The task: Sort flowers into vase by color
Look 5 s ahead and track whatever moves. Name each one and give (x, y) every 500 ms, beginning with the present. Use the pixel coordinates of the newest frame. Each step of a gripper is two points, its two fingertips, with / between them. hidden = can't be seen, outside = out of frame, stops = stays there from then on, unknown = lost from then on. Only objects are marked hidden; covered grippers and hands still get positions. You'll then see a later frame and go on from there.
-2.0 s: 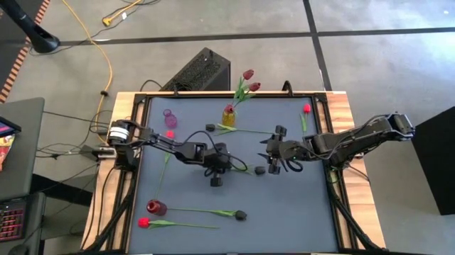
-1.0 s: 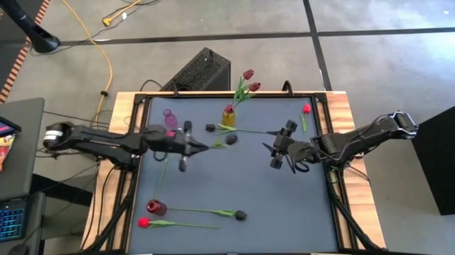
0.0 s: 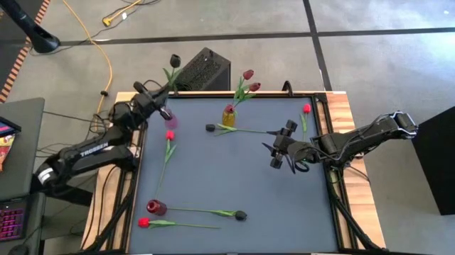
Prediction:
black tulip: (171, 84) (173, 79) (174, 79) (175, 80) (175, 81) (174, 84) (171, 91) (169, 96) (167, 99) stops
robot's left gripper: (170, 86)/(170, 86) (173, 82)/(173, 82) (173, 82)/(173, 82) (174, 83)/(174, 83) (174, 84)/(174, 84) (174, 86)/(174, 86) (170, 94)/(170, 94) (169, 104)/(169, 104) (167, 105)/(169, 106) (166, 110)/(169, 113) (162, 117)/(165, 121)

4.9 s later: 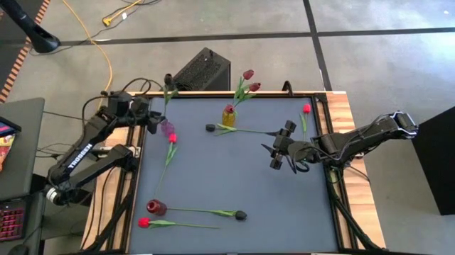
black tulip: (209, 213) (209, 213) (209, 213) (209, 213) (209, 213) (209, 213) (209, 210) (196, 178) (184, 145) (171, 112) (166, 100)
robot's left gripper: (161, 115)/(165, 118) (170, 135)/(169, 140) (187, 168)/(183, 174) (201, 190)/(198, 197) (206, 202)/(203, 209) (202, 207)/(200, 213) (201, 207)/(201, 208) (211, 194)/(211, 194) (200, 149)/(200, 149) (172, 110)/(172, 110) (166, 104)/(166, 104)

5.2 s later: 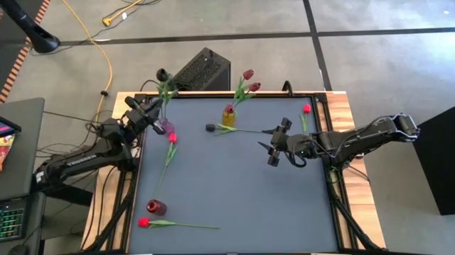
black tulip: (164, 96) (165, 93) (166, 94) (166, 96) (166, 98) (168, 101) (170, 105) stops
robot's left gripper: (163, 100)/(163, 100) (163, 99)/(163, 99) (163, 102)/(163, 102) (165, 104)/(165, 104) (165, 105)/(165, 105) (164, 105)/(168, 108) (167, 107)/(172, 112) (163, 109)/(168, 114) (167, 128)/(171, 132) (169, 144)/(172, 149) (179, 148)/(179, 155)
robot's right gripper: (258, 142)/(262, 132) (258, 142)/(262, 132) (258, 143)/(262, 132) (258, 143)/(262, 133) (258, 143)/(262, 133) (258, 143)/(262, 133) (258, 143)/(262, 133) (258, 143)/(262, 133) (258, 147)/(261, 137) (253, 136)/(257, 128) (252, 134)/(256, 126)

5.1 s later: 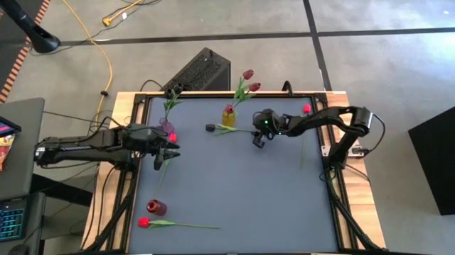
black tulip: (238, 130) (236, 139) (227, 154) (218, 155) (210, 147) (210, 146) (209, 143) (209, 140) stops
robot's left gripper: (179, 148)/(180, 154) (179, 147)/(180, 154) (181, 150)/(180, 157) (187, 147)/(186, 155) (212, 148)/(211, 158) (213, 138)/(214, 147) (222, 139)/(222, 149) (222, 138)/(222, 147) (220, 134)/(221, 144) (220, 138)/(220, 139) (220, 139)/(220, 139)
robot's right gripper: (252, 134)/(255, 127) (253, 140)/(253, 140) (245, 153)/(245, 152) (235, 153)/(235, 153) (229, 149)/(228, 149) (228, 149)/(227, 148) (227, 144)/(227, 144) (227, 143)/(227, 143) (227, 141)/(227, 141) stops

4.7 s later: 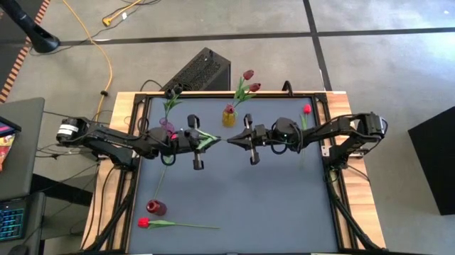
black tulip: (209, 139) (201, 135) (166, 117) (143, 105) (140, 103) (140, 102) (141, 103) (145, 106) (148, 107) (150, 110) (152, 114)
robot's left gripper: (220, 139)/(220, 139) (215, 137)/(215, 137) (171, 121)/(171, 121) (151, 111)/(151, 111) (145, 107)/(145, 107) (143, 105)/(143, 105) (147, 107)/(147, 107) (148, 108)/(148, 108) (153, 112)/(153, 112) (154, 112)/(154, 112) (156, 114)/(161, 117)

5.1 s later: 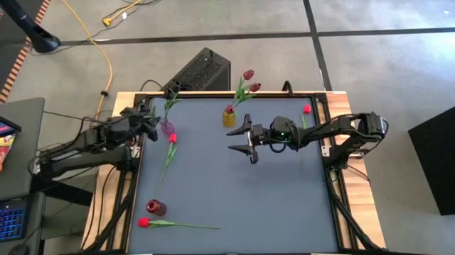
robot's left gripper: (155, 114)/(160, 118) (154, 121)/(159, 125) (152, 129)/(157, 134) (152, 144)/(155, 149) (158, 160)/(159, 165) (156, 171)/(157, 176) (160, 165)/(162, 170) (159, 165)/(162, 170) (160, 164)/(164, 169) (161, 168)/(165, 172) (168, 171)/(168, 172)

